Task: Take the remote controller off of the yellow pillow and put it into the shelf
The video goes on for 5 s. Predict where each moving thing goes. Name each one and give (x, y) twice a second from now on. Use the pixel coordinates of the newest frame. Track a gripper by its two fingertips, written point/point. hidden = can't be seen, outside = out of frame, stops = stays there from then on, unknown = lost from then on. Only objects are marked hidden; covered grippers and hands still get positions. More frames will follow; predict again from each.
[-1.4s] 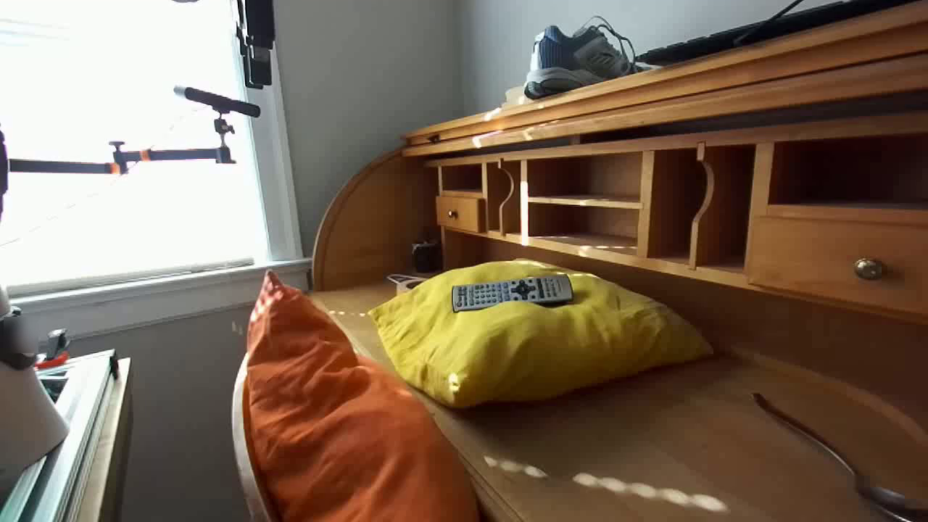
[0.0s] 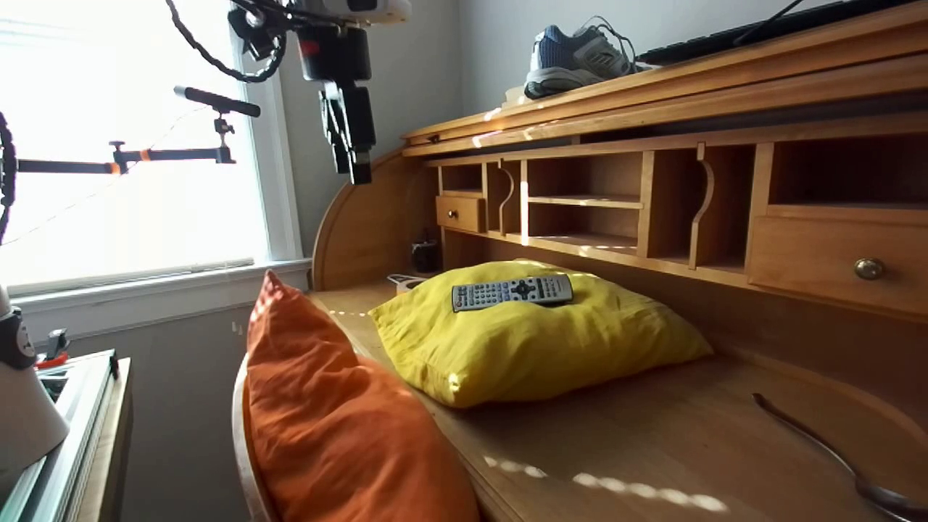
gray remote control: (512, 291) (512, 291) (512, 291) (512, 291) (512, 291) (512, 291) (512, 291) (515, 291) (517, 286) (519, 280) (515, 271)
gripper: (364, 185)/(347, 176) (412, 230)/(385, 220) (427, 265)/(402, 250) (432, 266)/(410, 249) (448, 279)/(427, 257) (471, 292)/(449, 268) (490, 314)/(468, 288) (499, 317)/(482, 297) (501, 312)/(484, 293) (498, 304)/(493, 298) (497, 293)/(492, 289)

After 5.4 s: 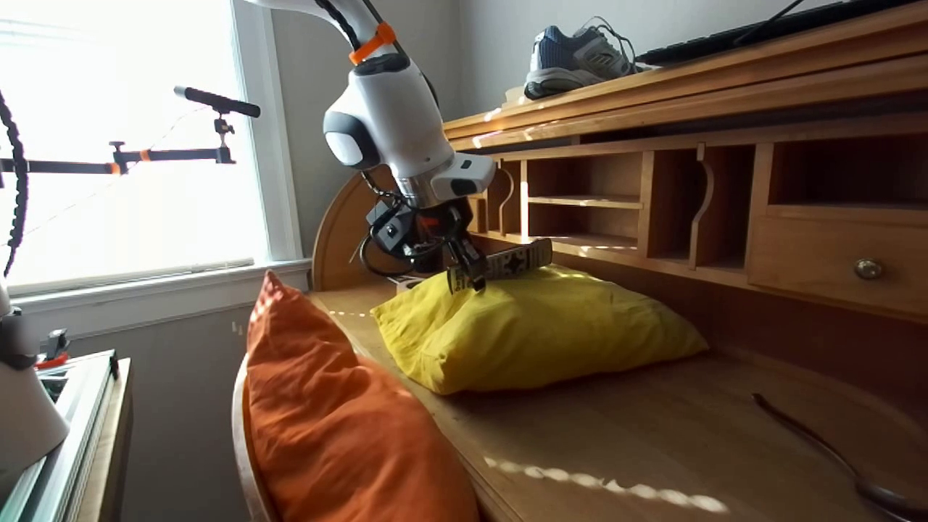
gray remote control: (500, 264) (493, 254) (499, 241) (506, 247) (513, 261) (515, 282) (513, 285) (510, 264) (517, 246) (531, 238) (544, 236)
gripper: (480, 288)/(476, 283) (476, 281)/(470, 279) (488, 267)/(482, 268) (507, 266)/(500, 268) (508, 285)/(495, 289) (497, 320)/(489, 322) (496, 310)/(488, 311) (492, 284)/(485, 287) (507, 261)/(499, 265) (530, 251)/(523, 256) (549, 242)/(541, 249)

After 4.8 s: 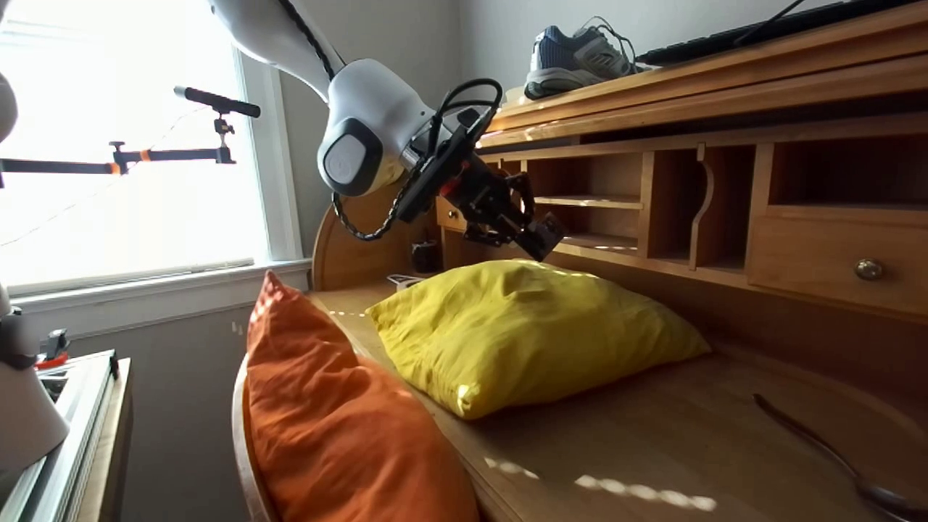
gray remote control: (539, 236) (550, 235) (561, 233) (572, 233) (584, 236) (588, 237) (592, 237) stops
gripper: (542, 246)/(534, 253) (558, 235)/(551, 243) (573, 235)/(567, 243) (585, 233)/(579, 241) (594, 240)/(589, 249) (600, 243)/(594, 251) (600, 240)/(596, 248) (603, 239)/(598, 247) (605, 237)/(601, 245) stops

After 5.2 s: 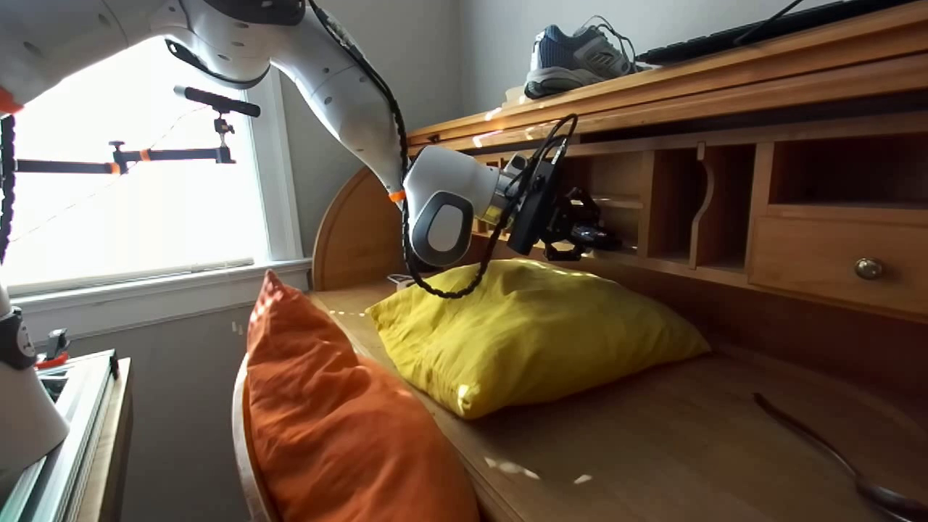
gray remote control: (596, 236) (593, 235) (582, 235) (574, 236) stops
gripper: (611, 234)/(604, 248) (608, 234)/(602, 247) (600, 226)/(591, 244) (596, 214)/(579, 251) (591, 226)/(575, 256) (589, 223)/(570, 259) (584, 217)/(562, 257) (569, 215)/(546, 254) (549, 235)/(537, 251) (532, 246)/(531, 247) (544, 246)/(544, 247)

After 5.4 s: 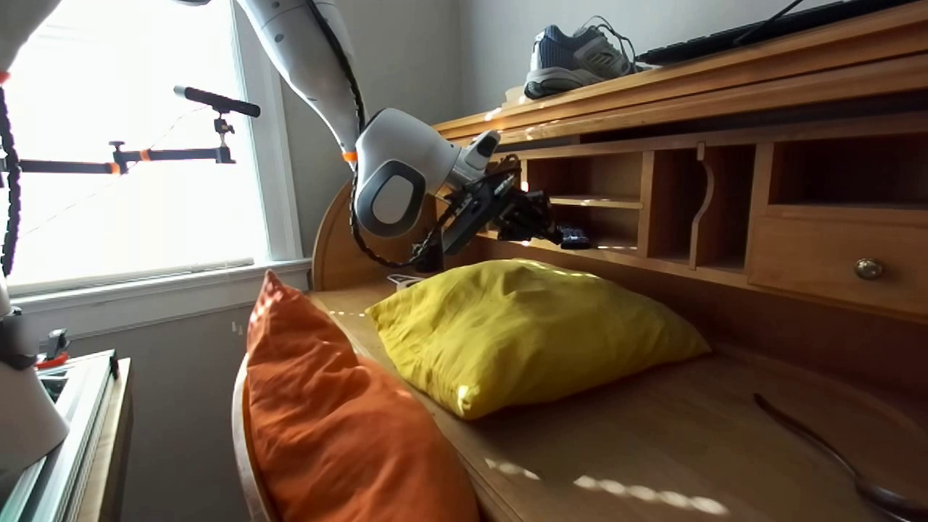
gripper: (559, 239)/(559, 239) (567, 236)/(566, 237) (547, 237)/(547, 237) (546, 239)/(545, 239) (558, 237)/(557, 237) (577, 238)/(576, 238) (587, 234)/(586, 234) (595, 233)/(594, 233) (569, 231)/(568, 231) (570, 240)/(569, 240) (568, 240)/(568, 241)

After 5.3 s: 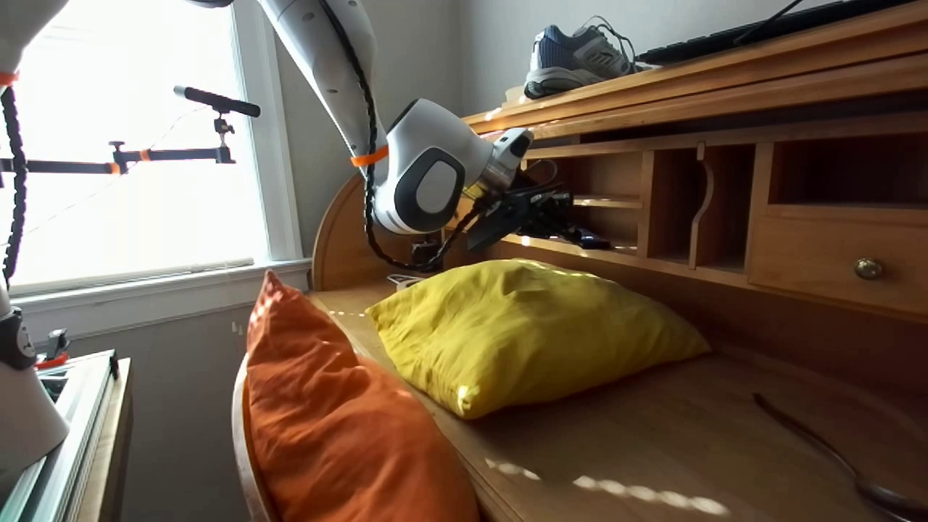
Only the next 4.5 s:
gripper: (577, 238)/(577, 239) (593, 240)/(592, 240) (600, 238)/(600, 238) (603, 236)/(602, 236) (588, 236)/(588, 236) (545, 248)/(545, 248) (504, 250)/(504, 250) (469, 246)/(462, 242) (450, 232)/(431, 222) (441, 232)/(421, 220)

